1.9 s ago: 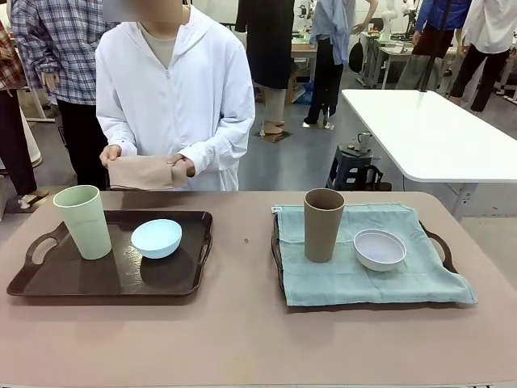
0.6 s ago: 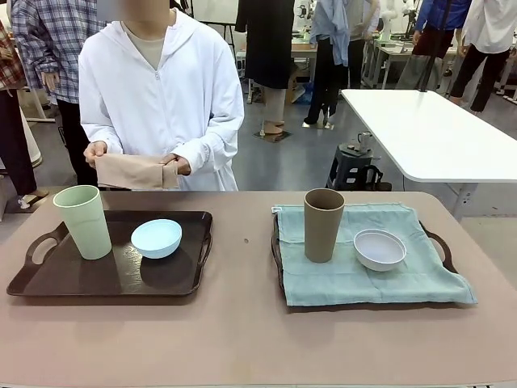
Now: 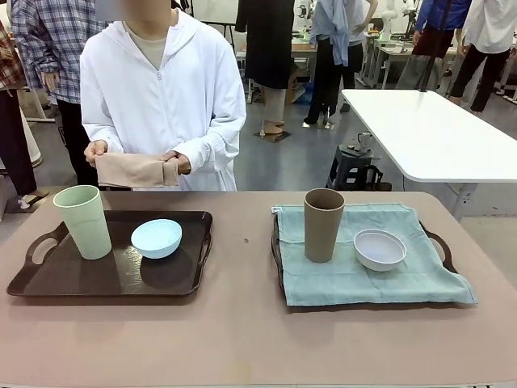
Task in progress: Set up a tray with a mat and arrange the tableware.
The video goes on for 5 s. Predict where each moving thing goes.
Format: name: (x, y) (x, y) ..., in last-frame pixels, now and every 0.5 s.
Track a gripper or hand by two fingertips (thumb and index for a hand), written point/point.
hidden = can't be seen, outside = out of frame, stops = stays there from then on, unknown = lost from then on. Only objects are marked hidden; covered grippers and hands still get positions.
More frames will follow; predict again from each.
beige cloth mat: (136, 171) (148, 163) (166, 166) (174, 167) (173, 165) (174, 164) (172, 163) (170, 162) (168, 160) (160, 162) (154, 159)
hand on the left: (100, 154)/(95, 161) (113, 147)/(108, 154) (132, 158)/(122, 176) (155, 139)/(152, 149) (161, 135)/(156, 143) (158, 136)/(155, 144) (153, 135)/(153, 144) (152, 137)/(153, 145) (151, 139)/(153, 146) (126, 142)/(121, 146) (105, 135)/(97, 137)
hand on the right: (162, 158)/(168, 165) (174, 150)/(181, 157) (177, 137)/(184, 145) (167, 139)/(172, 147) (165, 138)/(170, 146) (166, 137)/(171, 146) (167, 135)/(171, 143) (169, 134)/(170, 142) (170, 133)/(169, 142) (194, 138)/(195, 147) (221, 147)/(223, 155)
robot's left gripper: outside outside outside outside (25, 149)/(17, 129) (36, 151)/(32, 130) (36, 150)/(34, 128) (23, 148)/(36, 132) (19, 161)/(42, 141) (15, 163)/(40, 144) (8, 172)/(37, 155)
robot's right gripper: outside outside outside (503, 186)/(474, 154) (401, 163)/(365, 141) (365, 161)/(329, 142) (369, 161)/(333, 142) (306, 173)/(269, 161) (257, 189)/(223, 181) (258, 188)/(223, 180) (236, 206)/(200, 201)

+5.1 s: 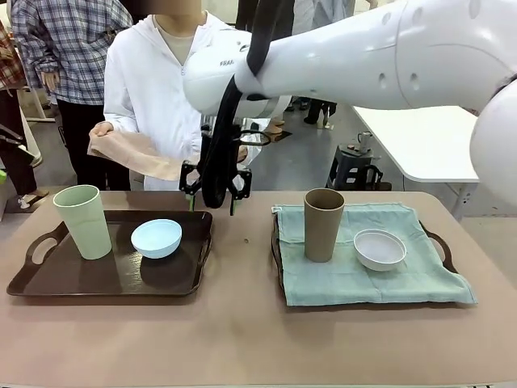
beige cloth mat: (153, 158) (152, 165) (157, 165) (162, 164) (168, 164) (175, 166) (178, 166) (178, 166) (178, 166) (173, 161) (167, 156)
hand on the left: (102, 133)/(94, 135) (123, 125)/(116, 130) (139, 118)/(139, 125) (143, 119)/(142, 127) (148, 120)/(145, 127) (155, 120)/(150, 126) (157, 120)/(151, 127) (153, 120)/(149, 126) (152, 119)/(147, 125) (143, 117)/(135, 123) (134, 116)/(123, 121)
hand on the right: (226, 149)/(229, 157) (194, 139)/(192, 149) (166, 140)/(162, 150) (165, 133)/(161, 142) (175, 127)/(171, 135) (187, 124)/(184, 132) (202, 120)/(199, 129) stops
robot's left gripper: (6, 177)/(36, 161) (13, 201)/(41, 180) (12, 204)/(41, 183) (25, 213)/(52, 192) (30, 218)/(55, 198) (45, 223)/(66, 204) (59, 223)/(79, 205) (65, 226)/(85, 207) (73, 231)/(93, 213) (79, 238)/(100, 219) (84, 242)/(105, 222)
robot's right gripper: (232, 212)/(195, 208) (219, 231)/(184, 229) (218, 231)/(182, 229) (211, 229)/(176, 230) (206, 229)/(171, 229) (198, 232)/(164, 231) (196, 235)/(162, 234) stops

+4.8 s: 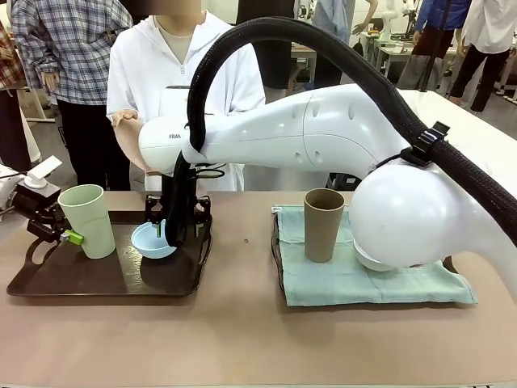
light green cup: (88, 221) (89, 220) (90, 219) (89, 215) (78, 204) (34, 167) (22, 157) stops
light blue bowl: (157, 238) (156, 239) (154, 239) (153, 238) (149, 231) (137, 209) (133, 202) stops
beige cloth mat: (166, 154) (169, 159) (172, 164) (168, 163) (161, 159) (149, 144) (149, 148) (135, 179) (117, 218) (109, 252) (112, 268)
hand on the left: (131, 116)/(119, 120) (138, 117)/(129, 123) (146, 119)/(139, 125) (132, 118)/(127, 124) (110, 110)/(109, 119) (71, 83)/(86, 94) (58, 89)/(72, 102) (38, 140)/(46, 153) (17, 201)/(17, 215) (8, 239)/(2, 255) (40, 227)/(29, 242)
hand on the right: (204, 117)/(200, 125) (199, 119)/(196, 127) (195, 121)/(192, 129) (200, 121)/(196, 129) (208, 118)/(205, 126) (221, 104)/(218, 112) (216, 104)/(213, 113) (207, 151)/(205, 160) (197, 209)/(197, 219) (193, 247)/(196, 259) (200, 234)/(208, 245)
robot's left gripper: (83, 241)/(104, 221) (94, 241)/(106, 229) (90, 242)/(107, 225) (100, 238)/(105, 233) (85, 231)/(104, 213) (36, 198)/(61, 177) (16, 190)/(45, 166) stops
robot's right gripper: (194, 236)/(160, 236) (185, 240)/(168, 240) (184, 241)/(168, 241) (176, 240)/(174, 240) (176, 236)/(175, 236) (168, 211)/(166, 211) (166, 202)/(164, 202) stops

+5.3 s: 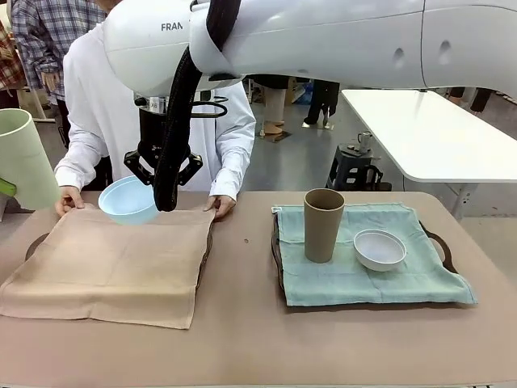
light green cup: (23, 158) (23, 158) (23, 158) (33, 168) (51, 184) (59, 188) (68, 192) (79, 204) (87, 213) stops
light blue bowl: (130, 200) (130, 200) (130, 200) (140, 205) (158, 212) (157, 215) (157, 218) (158, 229) (159, 238) stops
hand on the left: (81, 206)/(65, 213) (80, 203)/(67, 211) (114, 188)/(107, 196) outside outside outside outside outside outside outside outside
hand on the right: (207, 209)/(216, 216) (214, 202)/(217, 210) (228, 193)/(231, 199) outside outside outside outside outside outside outside outside
robot's left gripper: (17, 191)/(46, 167) (17, 191)/(46, 167) (17, 191)/(46, 167) (18, 191)/(47, 167) (52, 213)/(75, 191) (72, 218)/(91, 198) (73, 219)/(91, 200) (80, 229)/(99, 210) (88, 237)/(106, 218) (85, 241)/(105, 220) (82, 243)/(103, 221)
robot's right gripper: (166, 203)/(163, 203) (166, 203)/(163, 203) (166, 203)/(163, 203) (167, 201)/(164, 201) (185, 214)/(183, 214) (182, 223)/(180, 223) (183, 222)/(181, 222) (183, 231)/(181, 231) (183, 240)/(181, 240) (195, 239)/(171, 239) (195, 238)/(171, 238)

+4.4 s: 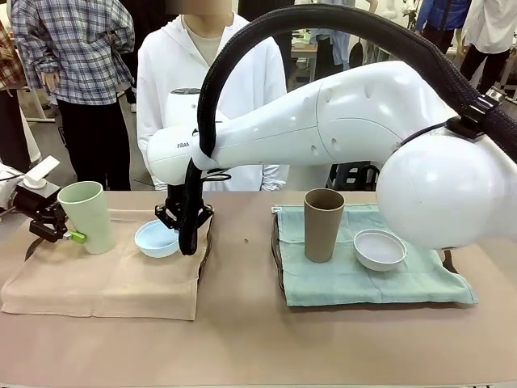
robot's left gripper: (84, 240)/(105, 219) (82, 244)/(104, 222) (66, 234)/(88, 213) (33, 228)/(57, 207) (15, 204)/(39, 182) (6, 186)/(19, 163) (0, 184)/(5, 163) (2, 185)/(9, 164) (3, 185)/(9, 164) (3, 185)/(9, 164) (3, 176)/outside
robot's right gripper: (190, 240)/(176, 240) (193, 239)/(174, 240) (197, 223)/(160, 223) (201, 208)/(160, 211) (214, 195)/(170, 198) (217, 185)/(169, 188) (226, 175)/(179, 177) (218, 175)/(169, 178) (219, 175)/(170, 177) (219, 175)/(170, 177) (233, 167)/(180, 172)

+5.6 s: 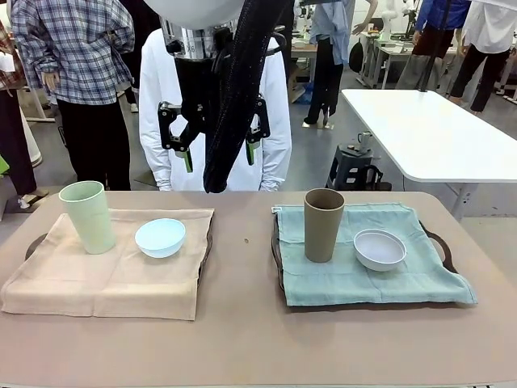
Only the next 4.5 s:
robot's left gripper: (1, 171)/outside (3, 167)/outside outside outside outside outside outside outside outside outside
robot's right gripper: (248, 162)/(193, 168) (297, 148)/(244, 135) (399, 196)/(351, 163) (400, 197)/(351, 165) (451, 188)/(414, 142) outside outside outside outside outside

